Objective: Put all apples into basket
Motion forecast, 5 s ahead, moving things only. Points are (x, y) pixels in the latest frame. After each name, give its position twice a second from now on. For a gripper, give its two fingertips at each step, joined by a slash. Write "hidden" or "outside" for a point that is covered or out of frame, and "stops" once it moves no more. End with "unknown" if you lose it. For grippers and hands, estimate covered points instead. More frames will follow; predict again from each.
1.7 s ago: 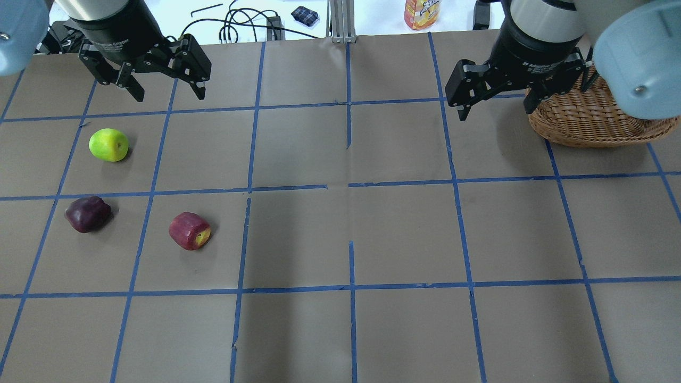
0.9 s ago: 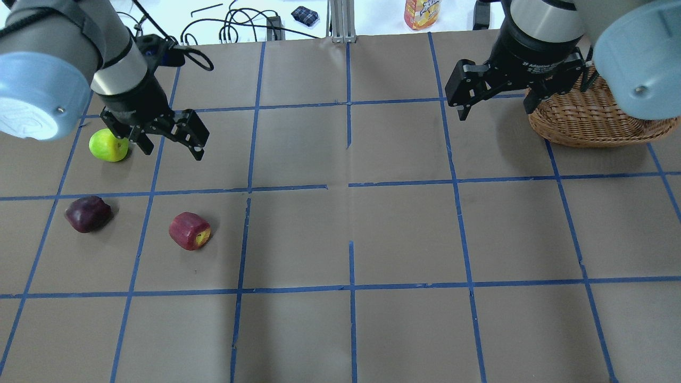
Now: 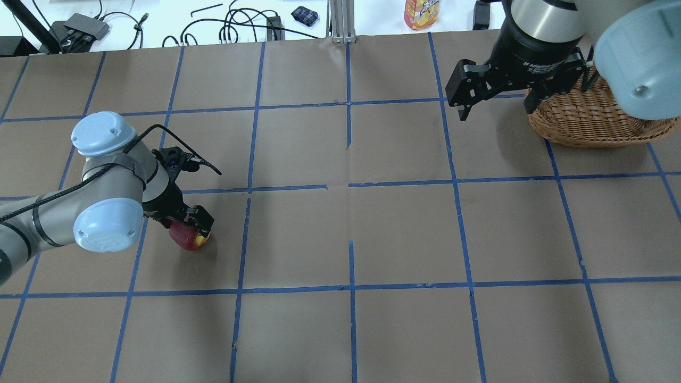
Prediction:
red apple: (190, 231) (244, 220) (298, 208) (352, 204) (391, 223) (388, 220) (388, 220) (388, 220) (388, 220) (386, 223) (421, 187)
robot's left gripper: (171, 225)/(206, 232) (179, 223)/(208, 230) (219, 200)/(246, 202) (346, 202)/(372, 190) (373, 222)/(399, 210) (321, 179)/(358, 164) (182, 142)/(224, 142) (52, 159)/(93, 170) (47, 192)/(76, 206) (76, 205)/(99, 219) (78, 208)/(98, 218)
robot's right gripper: (463, 115)/(524, 109) (464, 115)/(524, 109) (463, 115)/(524, 109) (463, 115)/(524, 109) (463, 112)/(523, 107) (456, 113)/(515, 110) (420, 136)/(472, 134) (386, 184)/(427, 174) (368, 214)/(404, 197) (367, 226)/(396, 211) (385, 202)/(410, 192)

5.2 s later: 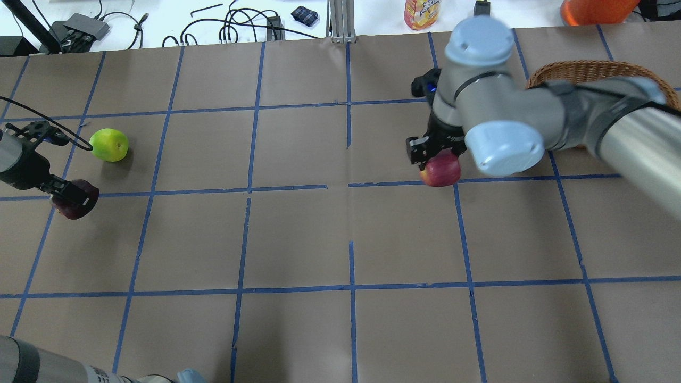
red apple: (441, 168) (549, 97) (640, 81) (640, 81) (601, 82) (607, 82) (612, 82) hidden hidden (613, 82) (613, 82)
dark purple apple: (76, 199) (156, 169) (303, 163) (363, 192) (370, 191) (370, 191) (370, 191) (370, 191) (370, 191) (372, 191) (394, 167)
green apple: (109, 145) (109, 145) hidden (109, 145) (109, 145) (109, 145) (109, 145) (109, 145) (109, 145) (109, 145) (100, 131)
robot's left gripper: (71, 198)/(94, 206) (147, 168)/(174, 169) (292, 165)/(324, 160) (354, 192)/(385, 187) (348, 170)/(386, 166) (280, 107)/(320, 104) (152, 92)/(189, 91) (75, 106)/(108, 113) (82, 123)/(112, 132) (92, 147)/(119, 153) (85, 136)/(109, 139)
robot's right gripper: (421, 167)/(450, 160) (532, 87)/(565, 86) (620, 76)/(651, 72) (626, 76)/(651, 67) (621, 92)/(646, 82) (614, 89)/(641, 82) (532, 87)/(574, 86) (416, 118)/(459, 125) (364, 169)/(402, 177) (354, 189)/(390, 194) (374, 168)/(405, 169)

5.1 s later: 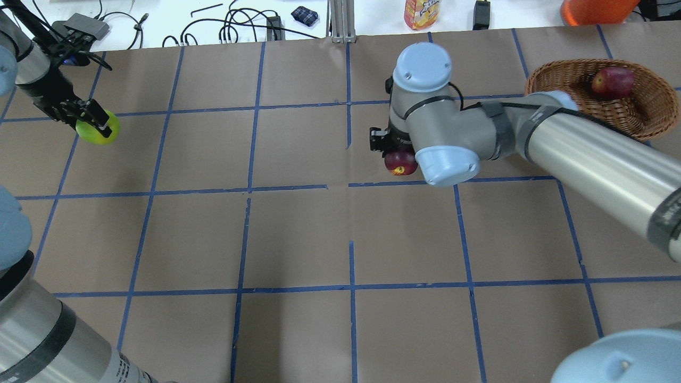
dark purple apple: (401, 159) (504, 94) (601, 86) (615, 92) (606, 106) (600, 111) stops
green apple: (97, 127) (183, 116) (332, 151) (385, 195) (393, 200) (393, 200) (393, 200) (394, 200) (397, 201) (400, 191) (445, 127)
robot's left gripper: (86, 132)/(109, 135) (167, 119)/(194, 116) (315, 158)/(347, 152) (374, 207)/(404, 202) (366, 193)/(400, 189) (286, 117)/(331, 114) (166, 77)/(217, 76) (146, 94)/(197, 92) (147, 98)/(199, 97) (167, 95)/(219, 96) (156, 102)/(211, 103)
robot's right gripper: (386, 155)/(417, 156) (486, 88)/(520, 84) (584, 87)/(617, 79) (604, 93)/(633, 84) (603, 94)/(638, 84) (547, 93)/(587, 89) (440, 113)/(482, 111) (377, 163)/(417, 161) (380, 193)/(417, 189) (385, 192)/(414, 188) (414, 120)/(445, 116)

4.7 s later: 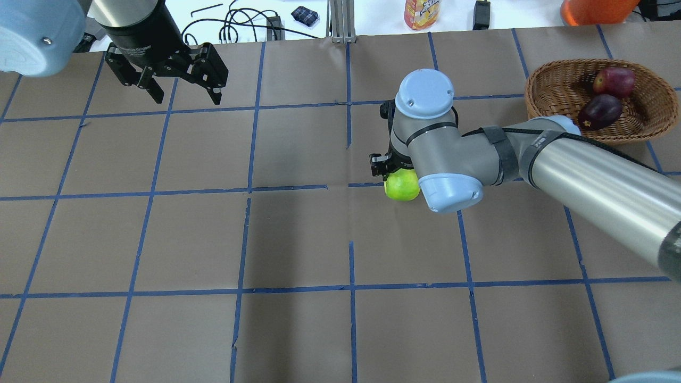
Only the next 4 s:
green apple: (402, 184) (469, 94) (512, 88) (552, 94) (572, 94) (578, 89) (584, 85) stops
robot's left gripper: (164, 99)/(217, 100) (147, 102)/(202, 103) (133, 100)/(189, 100) (141, 98)/(196, 99) (146, 100)/(201, 101) stops
robot's right gripper: (387, 176)/(417, 173) (444, 88)/(478, 81) (540, 64)/(571, 51) (560, 77)/(586, 63) (572, 82)/(609, 68) (573, 77)/(622, 72) (489, 90)/(548, 94) (435, 106)/(496, 109) (445, 111)/(505, 110)

